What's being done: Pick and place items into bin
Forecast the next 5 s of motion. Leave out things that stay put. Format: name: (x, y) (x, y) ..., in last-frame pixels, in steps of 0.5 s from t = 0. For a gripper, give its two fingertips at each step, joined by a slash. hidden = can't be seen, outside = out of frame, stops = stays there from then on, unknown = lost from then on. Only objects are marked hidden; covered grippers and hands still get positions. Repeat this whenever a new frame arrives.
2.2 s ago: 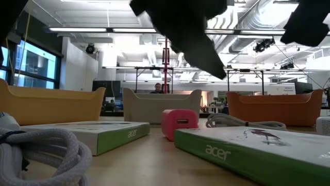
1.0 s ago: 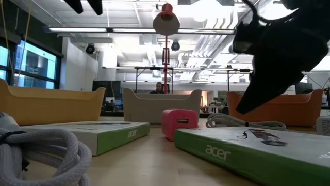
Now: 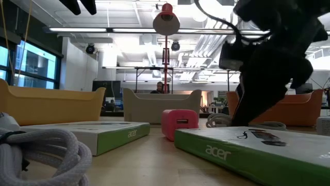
gray coiled cable: (246, 122) (246, 122) (247, 110) (262, 80) (277, 64) (268, 77) (262, 92) hidden hidden hidden hidden
robot's left gripper: (91, 7)/(78, 6) (92, 7)/(79, 7) (93, 6)/(81, 7) (95, 6)/(84, 6) (100, 3)/(92, 4) (102, 1)/(93, 1) (98, 2)/(89, 0) outside outside outside (28, 74)/outside
robot's right gripper: (233, 129)/(232, 130) (227, 131)/(227, 131) (229, 124)/(229, 124) (242, 77)/(243, 77) (265, 66)/(266, 67) (263, 89)/(265, 89) (262, 92)/(264, 92) (248, 75)/(254, 75) (258, 27)/(255, 35) outside/(279, 13) outside/(307, 2)

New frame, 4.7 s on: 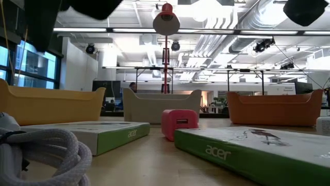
light gray braided cable: (32, 156) (32, 156) (32, 156) (31, 156) (30, 119) (148, 26) (238, 51) (241, 89) (242, 122) stops
robot's left gripper: (31, 22)/outside (43, 78)/outside (52, 113)/outside (34, 137)/(2, 142) (10, 92)/outside outside (238, 41)/(238, 41) (244, 79)/(244, 79) (244, 77)/(247, 74) (233, 44)/(225, 38) (172, 28)/(156, 23)
robot's right gripper: outside/(287, 10) outside outside outside outside outside outside outside outside/(329, 20) (286, 35)/(281, 43) (272, 80)/(267, 83)

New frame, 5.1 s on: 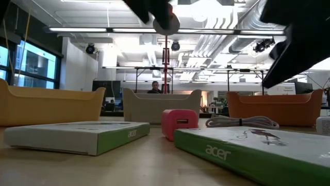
light gray braided cable: (242, 122) (242, 122) (242, 122) (242, 122) (241, 122) (240, 119) (240, 95) (257, 64) hidden hidden hidden
robot's left gripper: (164, 21)/(148, 15) (104, 8)/(90, 3) (83, 14)/(72, 9) (84, 16)/(76, 14) (88, 13)/(80, 10) (88, 12)/(80, 9) (89, 12)/(81, 9) (89, 12)/(82, 9) (92, 9)/(86, 6) (93, 9)/(87, 6) (95, 6)/(89, 3)
robot's right gripper: (265, 85)/(261, 88) (242, 107)/(241, 108) (236, 111)/(233, 112) (232, 132)/(231, 131) (230, 131)/(230, 131) (229, 130)/(229, 130) (227, 101)/(228, 101) (253, 68)/(254, 68) (261, 76)/(263, 76) (260, 95)/(261, 94) (255, 97)/(261, 95)

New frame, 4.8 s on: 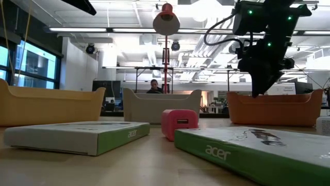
white charger: (326, 127) (326, 127) (326, 127) (326, 127) (326, 127) (326, 127) (326, 127) (326, 127) (303, 125) (275, 123) (246, 121)
robot's left gripper: (94, 7)/(88, 4) (91, 5)/outside (92, 3)/outside (99, 17)/(82, 11) (101, 18)/(87, 13) (101, 18)/(87, 13) (101, 18)/(86, 13) (101, 19)/(86, 13) (100, 19)/(86, 14) (99, 21)/(85, 15) (99, 21)/(84, 15)
robot's right gripper: (256, 96)/(260, 95) (251, 87)/(258, 86) (234, 42)/(235, 49) (303, 28)/(291, 43) outside outside outside outside outside (303, 131)/(285, 129) (251, 125)/(252, 125)

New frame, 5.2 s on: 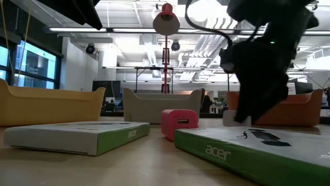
white charger: (237, 118) (227, 115) (227, 122) stops
robot's left gripper: (99, 21)/(84, 15) (98, 21)/(83, 16) (96, 23)/(81, 19) (96, 23)/(83, 17) (98, 23)/(88, 15) (102, 19)/(93, 10) stops
robot's right gripper: (239, 122)/(246, 126) (227, 107)/(238, 118) (224, 102)/(229, 111) (237, 81)/(217, 88) (237, 101)/(214, 99) (238, 124)/(210, 118) (240, 130)/(222, 127) (230, 121)/(214, 121) (232, 124)/(217, 124) (233, 126)/(221, 126) (237, 128)/(225, 128)

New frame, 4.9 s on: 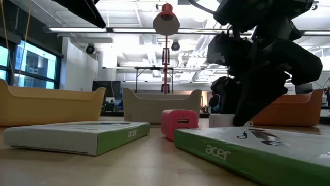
white charger: (228, 122) (227, 122) (225, 122) (223, 122) (223, 122) (223, 122) (222, 122) (226, 122) (228, 119) (202, 86) (171, 60)
robot's right gripper: (234, 127)/(222, 127) (236, 126)/(224, 127) (231, 123)/(218, 124) (227, 135)/(214, 136) (227, 137)/(217, 138) (227, 138)/(217, 139) (227, 138)/(218, 139) (226, 134)/(218, 137) (226, 125)/(219, 128) (202, 93)/(197, 101) (161, 55)/(162, 58)

